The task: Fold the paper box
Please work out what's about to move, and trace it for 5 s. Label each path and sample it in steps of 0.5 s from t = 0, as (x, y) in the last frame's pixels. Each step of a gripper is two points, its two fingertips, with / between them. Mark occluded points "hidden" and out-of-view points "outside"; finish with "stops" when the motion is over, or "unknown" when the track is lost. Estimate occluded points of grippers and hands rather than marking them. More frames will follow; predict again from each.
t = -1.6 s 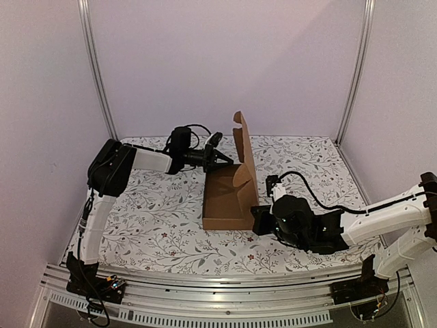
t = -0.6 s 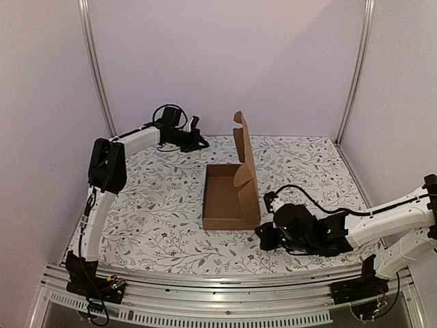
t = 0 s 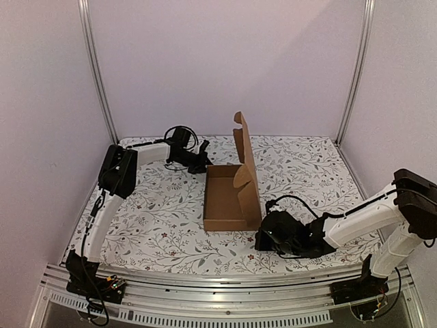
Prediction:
brown cardboard box: (234, 188) (241, 189) (245, 194) (235, 201) (229, 202) (229, 202) (229, 202) (229, 202) (231, 202) (229, 204) (228, 205)
robot's left gripper: (215, 169)/(215, 169) (206, 182)/(206, 182) (203, 215)/(203, 215) (181, 232)/(181, 232) (159, 205)/(163, 204) (158, 185)/(166, 184) (167, 189)/(174, 189) (177, 193)/(185, 195) (189, 195)/(197, 197) (190, 193)/(198, 195) (189, 195)/(193, 196)
robot's right gripper: (257, 235)/(257, 235) (265, 228)/(265, 228) (283, 222)/(284, 222) (274, 221)/(274, 221) (293, 208)/(295, 207) (290, 193)/(303, 188) (285, 191)/(296, 183) (276, 193)/(286, 185) (270, 192)/(278, 186) (268, 192)/(274, 187) (266, 194)/(273, 190)

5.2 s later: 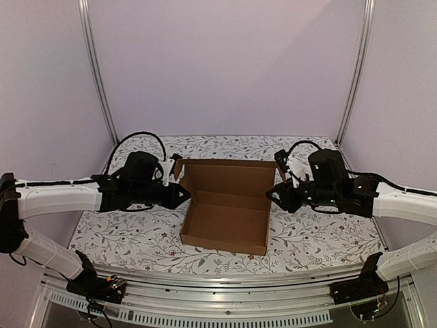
brown cardboard box: (227, 205) (225, 206) (223, 205) (223, 203) (224, 199) (225, 196) (224, 196) (222, 197) (222, 195) (221, 195) (219, 200)
robot's left gripper: (188, 195)/(190, 196) (187, 195)/(188, 195) (187, 194)/(187, 194) (187, 195)/(187, 195) (186, 194)/(186, 194) (186, 194)/(186, 194) (186, 199)/(186, 199) (197, 210)/(197, 210) (186, 221)/(190, 222) (175, 159)/(187, 160) (183, 179)/(201, 177)
robot's right gripper: (266, 195)/(273, 190) (264, 197)/(271, 193) (261, 196)/(267, 192) (259, 189)/(267, 186) (255, 184)/(263, 182) (251, 182)/(259, 181) (251, 187)/(259, 187) (257, 223)/(266, 221) (263, 217)/(271, 214) (250, 147)/(250, 147) (244, 203)/(244, 203)

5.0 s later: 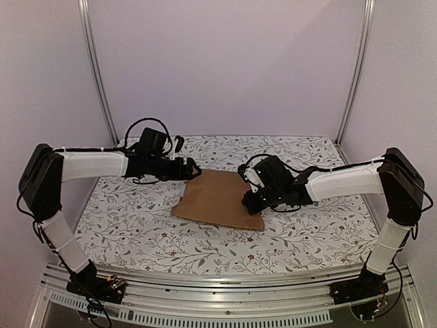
brown cardboard box: (219, 200) (222, 205) (227, 215) (230, 220) (227, 226) (232, 237) (231, 238) (232, 235) (231, 225) (230, 213) (219, 219)
robot's left gripper: (181, 174)/(200, 172) (187, 203)/(201, 201) (191, 210)/(203, 209) (191, 217)/(203, 215) (186, 224)/(199, 221) (177, 230)/(195, 226) (176, 240)/(191, 231) (187, 239)/(198, 226) (198, 233)/(202, 224) (195, 224)/(196, 212) (176, 202)/(171, 188)
robot's right gripper: (244, 202)/(244, 202) (246, 205)/(246, 205) (251, 198)/(271, 190) (265, 224)/(287, 218) (263, 215)/(275, 216) (264, 211)/(264, 211) (265, 212)/(265, 212) (269, 213)/(269, 213) (271, 213)/(271, 213) (275, 208)/(286, 208) (293, 220)/(299, 180)

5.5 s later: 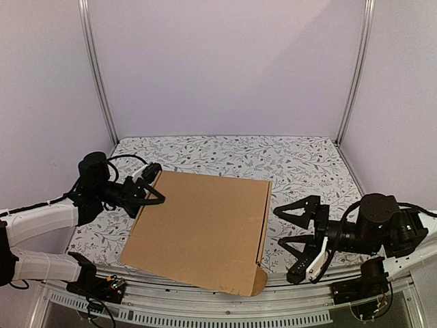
brown cardboard box: (203, 231) (201, 236) (200, 234) (216, 209) (214, 223) (214, 227) stops
robot's left gripper: (168, 211)/(163, 200) (168, 218)/(164, 206) (165, 215)/(158, 200) (130, 177)/(138, 175) (144, 189)/(161, 190) (149, 192)/(160, 195) (160, 197)/(166, 199) (166, 192)/(166, 193) (166, 192)/(166, 192) (166, 194)/(166, 194) (165, 197)/(165, 197)
robot's right gripper: (278, 241)/(275, 210) (254, 235)/(246, 216) (255, 235)/(252, 218) (260, 232)/(265, 209) (251, 252)/(252, 234) (256, 257)/(256, 239) stops

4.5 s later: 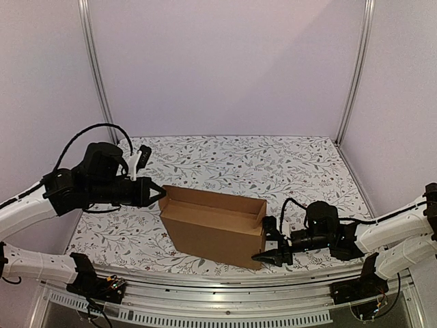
robot's left gripper: (166, 194)/(166, 194) (165, 197)/(165, 197) (166, 201)/(166, 201) (161, 205)/(162, 205) (161, 203)/(161, 203) (159, 201)/(160, 201) (160, 203)/(160, 203) (160, 206)/(161, 206) (143, 219)/(152, 223) (146, 206)/(157, 210) (159, 207)/(162, 209)

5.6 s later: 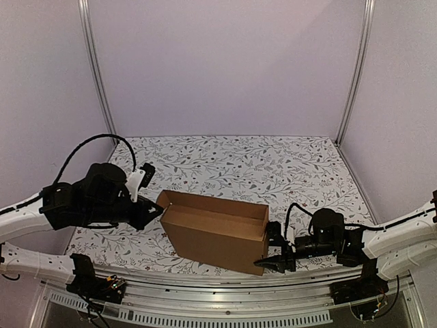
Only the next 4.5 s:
robot's left gripper: (161, 210)/(162, 210) (165, 207)/(166, 208) (157, 202)/(164, 203) (159, 201)/(163, 202) (166, 201)/(166, 201) (166, 202)/(167, 202) (165, 203)/(165, 203) (165, 207)/(165, 207) (166, 214)/(167, 214) (171, 216)/(171, 216)
robot's right gripper: (255, 263)/(256, 244) (255, 263)/(256, 245) (255, 263)/(256, 245) (255, 263)/(256, 245) (254, 264)/(256, 246) (254, 263)/(256, 245) (253, 264)/(255, 245) (253, 264)/(255, 245) (253, 263)/(256, 245) (257, 263)/(263, 234)

